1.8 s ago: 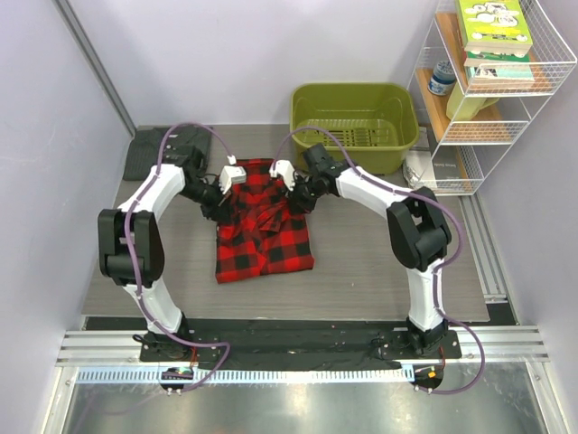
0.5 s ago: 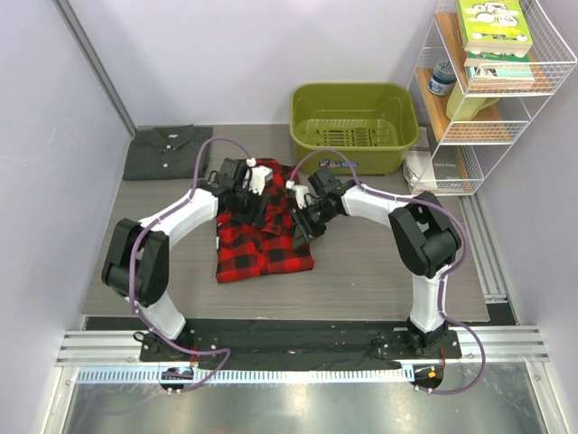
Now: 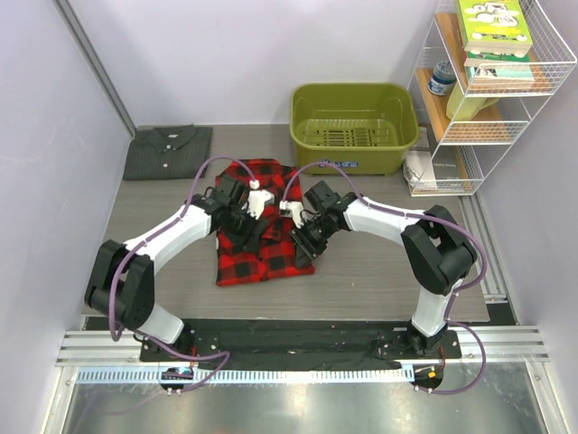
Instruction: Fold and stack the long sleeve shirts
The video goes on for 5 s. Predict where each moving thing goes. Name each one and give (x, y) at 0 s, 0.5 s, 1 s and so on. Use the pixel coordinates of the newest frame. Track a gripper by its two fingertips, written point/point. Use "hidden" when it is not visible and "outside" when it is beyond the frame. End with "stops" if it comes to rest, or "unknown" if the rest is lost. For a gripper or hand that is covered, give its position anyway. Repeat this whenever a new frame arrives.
robot's left gripper: (246, 242)/(258, 250) (242, 232)/(255, 241) (244, 224)/(254, 228) (250, 225)/(252, 226) (245, 223)/(258, 227) (257, 219)/(257, 219) (239, 221)/(251, 225) (214, 231)/(228, 235) (214, 235)/(226, 238) (214, 236)/(226, 238) (223, 236)/(226, 236)
robot's right gripper: (297, 267)/(301, 262) (285, 247)/(287, 245) (277, 236)/(280, 234) (264, 221)/(268, 219) (265, 225)/(269, 223) (266, 226)/(271, 224) (275, 216)/(287, 211) (296, 220)/(309, 216) (296, 224)/(302, 223) (297, 227)/(303, 226) (300, 232)/(300, 232)

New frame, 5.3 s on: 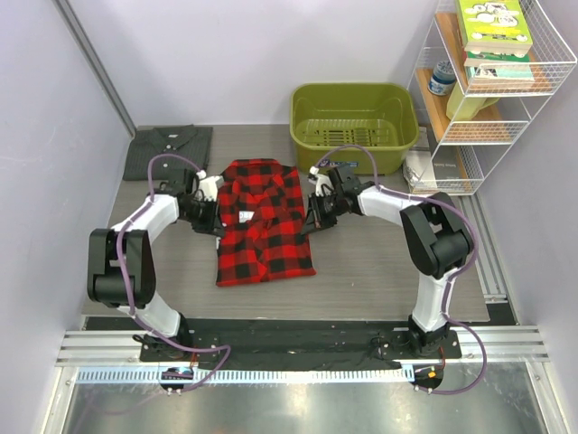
red and black plaid shirt: (264, 224) (263, 225) (261, 215) (258, 203) (256, 193) (256, 193) (256, 194) (256, 195) (255, 196) (251, 194) (250, 194)
robot's left gripper: (225, 235)/(225, 235) (220, 239)/(224, 239) (226, 238)/(237, 239) (226, 224)/(234, 223) (216, 197)/(236, 196) (245, 238)/(255, 224) (248, 243)/(257, 229) (226, 251)/(235, 235) (235, 201)/(244, 196) (240, 211)/(246, 203) (232, 218)/(241, 211)
robot's right gripper: (302, 233)/(302, 233) (303, 235)/(307, 234) (290, 231)/(295, 228) (281, 216)/(285, 213) (272, 201)/(291, 195) (260, 217)/(274, 225) (259, 225)/(273, 237) (278, 234)/(293, 242) (272, 204)/(280, 206) (270, 212)/(275, 212) (269, 216)/(274, 216)

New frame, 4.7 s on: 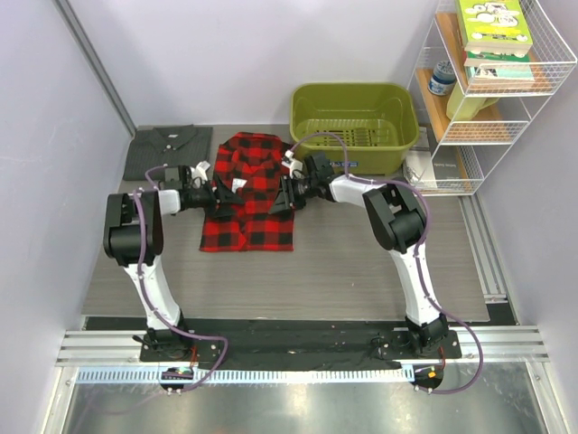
red and black plaid shirt: (250, 193) (250, 194) (250, 194) (251, 194) (251, 194) (252, 194) (253, 194) (253, 194) (257, 206) (264, 227) (269, 231)
robot's left gripper: (236, 212)/(244, 202) (231, 230)/(240, 223) (214, 243)/(226, 234) (223, 247)/(234, 273) (235, 244)/(238, 263) (238, 254)/(238, 254) (237, 255)/(239, 268) (242, 243)/(244, 253) (248, 252)/(248, 252) (255, 275)/(255, 276) (264, 221)/(264, 222)
robot's right gripper: (271, 213)/(276, 213) (261, 230)/(266, 230) (278, 241)/(282, 242) (252, 210)/(256, 209) (248, 222)/(252, 221) (248, 223)/(253, 222) (253, 222)/(259, 219) (253, 222)/(260, 219) (252, 224)/(260, 220) (255, 195)/(265, 187) (261, 206)/(271, 201)

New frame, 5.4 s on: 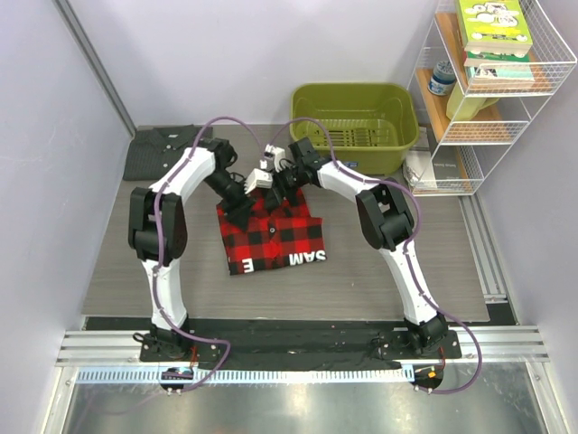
red and black plaid shirt: (270, 231) (273, 244) (272, 254) stops
robot's left gripper: (246, 221)/(247, 231) (235, 245)/(239, 255) (236, 256)/(238, 262) (232, 267)/(232, 267) (242, 239)/(246, 252) (255, 242)/(259, 254) (253, 247)/(256, 259) (252, 249)/(255, 261) (251, 251)/(253, 260) (256, 238)/(260, 250) (266, 244)/(269, 257)
robot's right gripper: (263, 208)/(271, 202) (269, 230)/(276, 223) (269, 240)/(276, 234) (272, 226)/(282, 217) (272, 208)/(277, 204) (285, 210)/(289, 204) (305, 213)/(310, 209) (310, 217)/(311, 216) (316, 213)/(316, 213) (301, 195)/(304, 193) (276, 208)/(278, 206)

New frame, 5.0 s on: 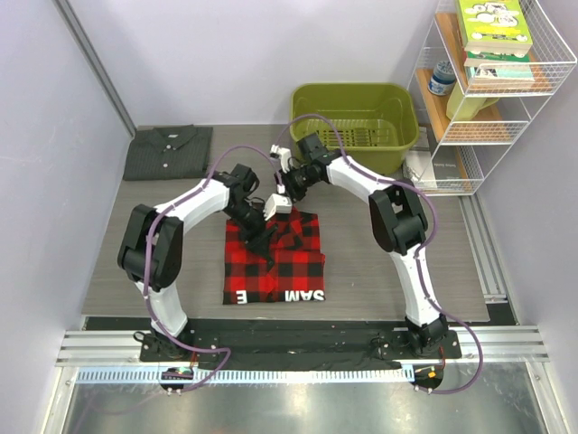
red and black plaid shirt: (274, 255) (275, 251) (272, 236) (270, 244) (270, 252) (271, 253) (271, 250) (270, 250) (268, 248) (267, 245) (266, 240)
robot's left gripper: (266, 244)/(269, 257) (270, 242)/(270, 242) (266, 228)/(266, 228) (260, 267)/(260, 267) (264, 273)/(264, 273) (265, 243)/(265, 243) (265, 237)/(265, 237) (263, 241)/(263, 241) (259, 237)/(259, 237) (258, 219)/(258, 219) (257, 214)/(257, 214)
robot's right gripper: (276, 208)/(278, 206) (278, 214)/(280, 212) (278, 214)/(280, 212) (275, 215)/(276, 212) (280, 253)/(280, 251) (284, 255)/(285, 252) (273, 212)/(274, 208) (272, 206)/(273, 204) (273, 217)/(274, 214) (274, 219)/(275, 216) (274, 195)/(279, 186)

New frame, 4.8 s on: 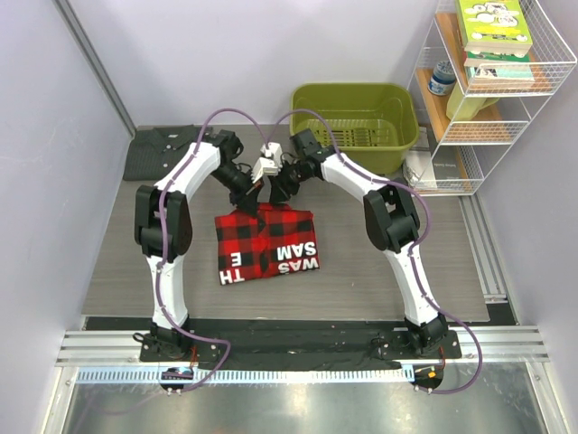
red and black plaid shirt: (266, 243) (266, 234) (266, 229) (266, 227) (263, 256) (262, 266) (263, 267) (263, 267) (264, 267) (265, 263) (266, 259)
robot's left gripper: (257, 216)/(257, 216) (259, 207)/(259, 207) (258, 200)/(262, 209) (244, 198)/(250, 207) (240, 245)/(242, 248) (247, 235)/(249, 244) (262, 238)/(263, 249) (263, 242)/(263, 247) (268, 239)/(268, 239) (269, 225)/(269, 225) (259, 209)/(260, 221)
robot's right gripper: (271, 202)/(274, 197) (283, 180)/(291, 170) (294, 175)/(304, 165) (291, 220)/(296, 210) (298, 255)/(300, 244) (293, 226)/(298, 218) (275, 219)/(277, 216) (272, 226)/(273, 224) (273, 227)/(274, 224) (274, 227)/(275, 224) (277, 214)/(283, 205)

